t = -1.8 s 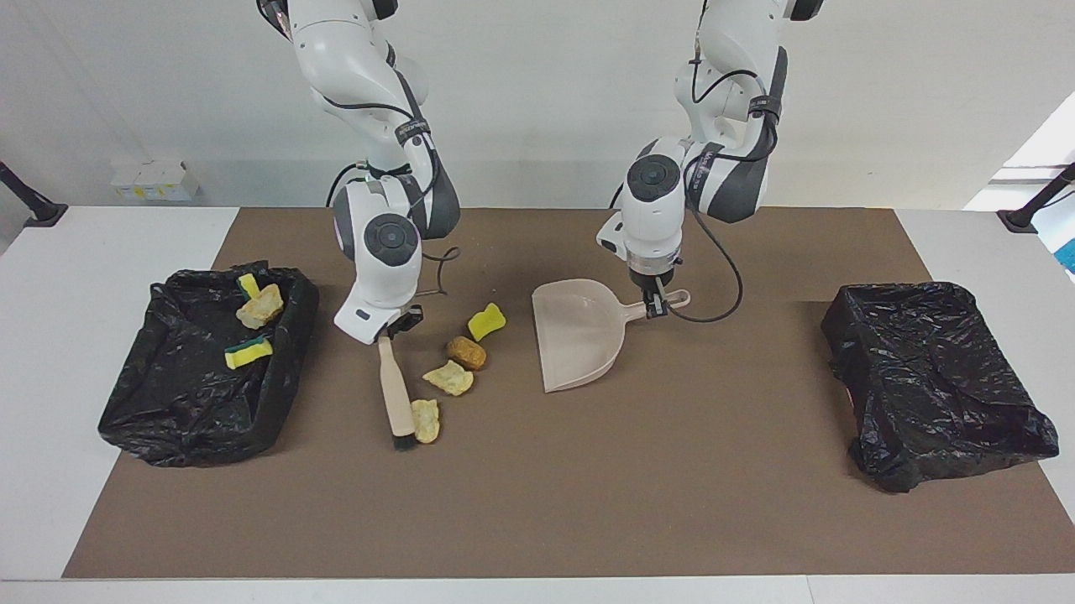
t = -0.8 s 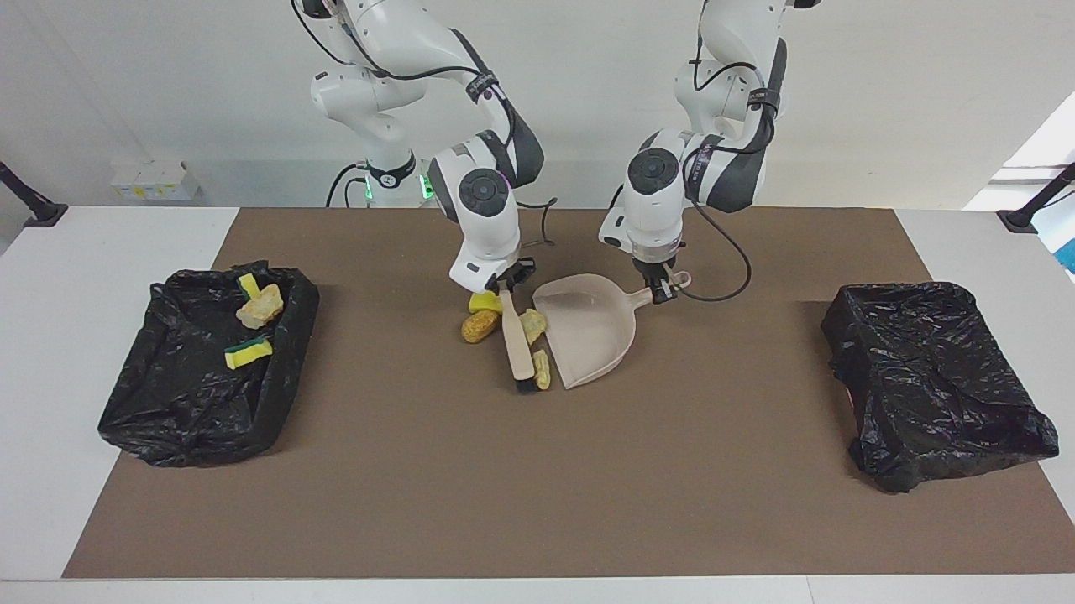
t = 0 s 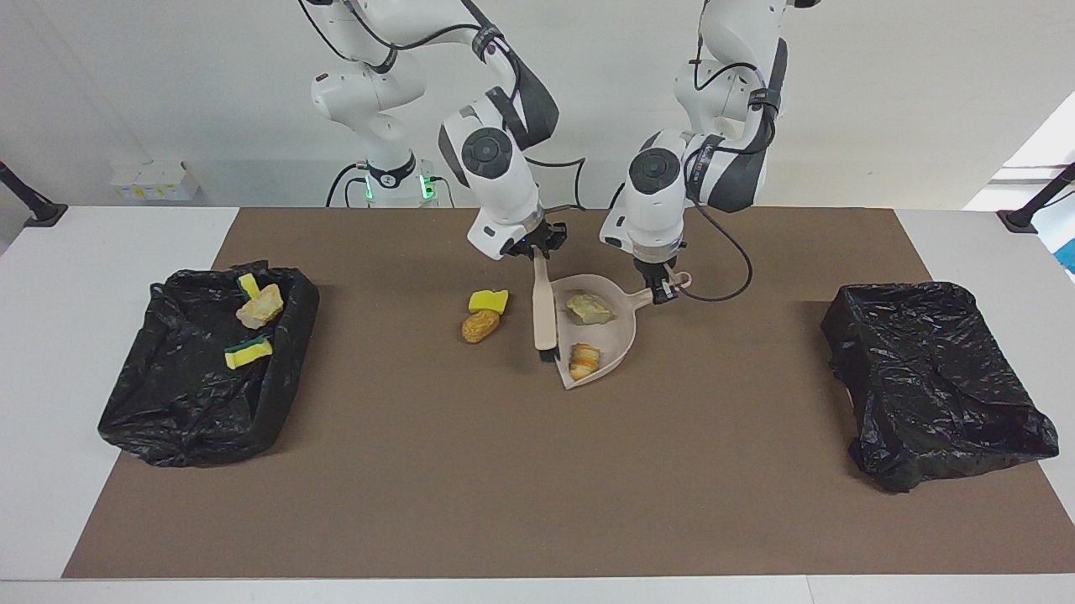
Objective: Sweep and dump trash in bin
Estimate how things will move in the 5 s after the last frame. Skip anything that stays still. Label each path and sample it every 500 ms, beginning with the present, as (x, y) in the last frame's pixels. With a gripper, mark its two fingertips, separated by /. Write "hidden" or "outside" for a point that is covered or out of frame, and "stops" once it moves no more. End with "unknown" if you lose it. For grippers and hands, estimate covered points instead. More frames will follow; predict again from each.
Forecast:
beige hand brush: (543, 302) (481, 284) (449, 271) (462, 270) (508, 271) (537, 270) (509, 273) (468, 296) (493, 300) (534, 296) (537, 282)
yellow sponge piece: (489, 300) (489, 300) (489, 300) (499, 300) (530, 298) (565, 290) (563, 291) (563, 297) (565, 300) (573, 297) (588, 297)
brown oval bread roll: (480, 325) (480, 325) (480, 325) (484, 327) (491, 329) (494, 329) (493, 330) (487, 338) (523, 326) (562, 316) (580, 319)
pale yellow food chunk: (588, 309) (585, 305) (580, 297) (580, 295) (584, 296) (594, 297) (593, 299) (594, 304) (596, 306) (601, 308) (613, 312)
robot's right gripper: (533, 257)/(545, 255) (490, 235)/(502, 237) (451, 222)/(462, 225) (489, 229)/(500, 230) (539, 232)/(550, 231) (499, 221)/(510, 220) (457, 233)/(469, 233) (436, 258)/(448, 258) (479, 259)/(491, 257) (528, 256)/(539, 254) (520, 239)/(531, 237)

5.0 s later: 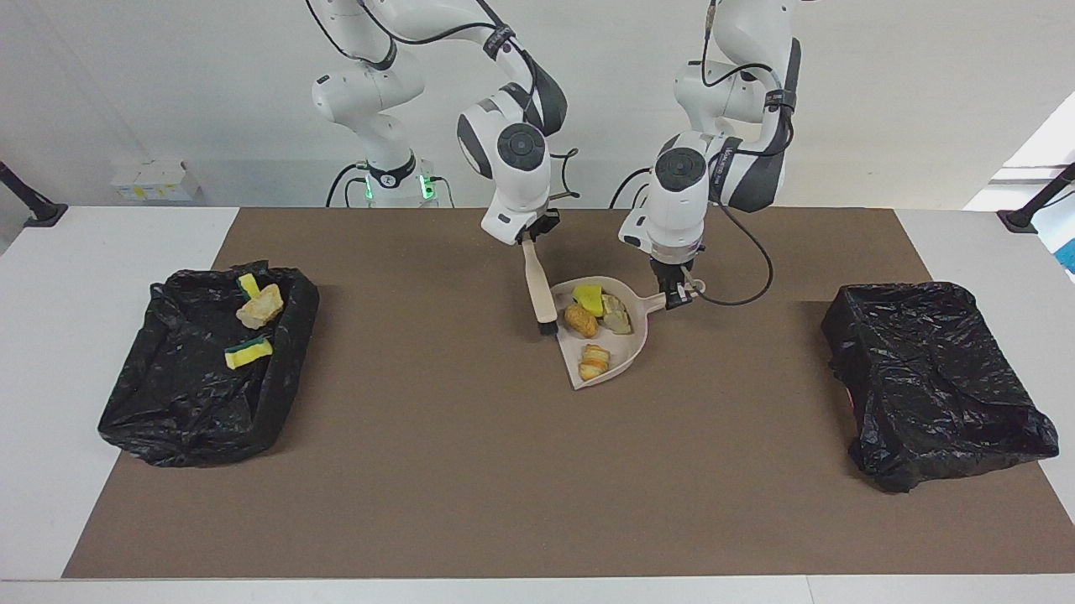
beige hand brush: (537, 282) (536, 269) (565, 264) stops
beige dustpan: (605, 327) (621, 330) (754, 339) (867, 327) (949, 321) (990, 323) (1014, 328) (1034, 320) (1036, 312) (929, 328) (775, 373)
yellow sponge piece: (588, 297) (606, 300) (727, 307) (829, 295) (905, 289) (941, 292) (957, 302) (956, 320) (946, 325) hidden (944, 325)
brown oval bread roll: (580, 319) (596, 322) (724, 329) (834, 317) (913, 313) (939, 320) (922, 341) (893, 364) (885, 369) hidden (885, 369)
pale yellow food chunk: (613, 312) (631, 317) (762, 325) (873, 315) (954, 308) (990, 306) (1002, 316) (942, 370) (922, 386) hidden (922, 386)
small croissant: (593, 361) (606, 364) (749, 376) (870, 362) (956, 357) (988, 363) (997, 371) (953, 371) (939, 371) hidden (939, 371)
robot's left gripper: (666, 297)/(672, 309) (716, 311)/(723, 324) (826, 303)/(837, 316) (931, 289)/(946, 301) (1027, 278)/(1046, 291) outside outside outside outside (1020, 264)/(1034, 280) (830, 298)/(849, 308)
robot's right gripper: (520, 240)/(531, 237) (521, 221)/(532, 219) (554, 224)/(566, 224) (555, 226)/(573, 225) (537, 216)/(579, 217) (482, 217)/(532, 214) (376, 228)/(432, 221) (292, 230)/(352, 233) (225, 231)/(286, 232) (234, 221)/(295, 224) (235, 219)/(296, 221)

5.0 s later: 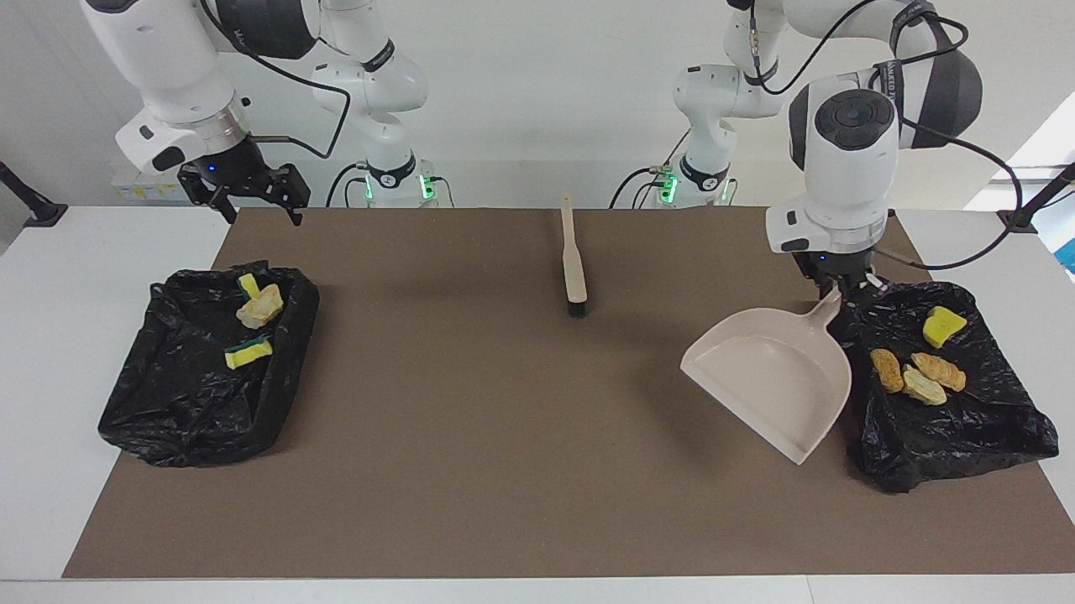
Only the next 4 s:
beige dustpan: (776, 372) (682, 407) (639, 429) (615, 446) (602, 441) (596, 435) stops
robot's left gripper: (832, 297)/(850, 308) (695, 320)/(713, 325) (608, 352)/(625, 353) (598, 371)/(615, 371) (590, 367)/(606, 368) (583, 361)/(605, 362) (587, 358)/(623, 359) (671, 336)/(725, 340) (789, 269)/(851, 275)

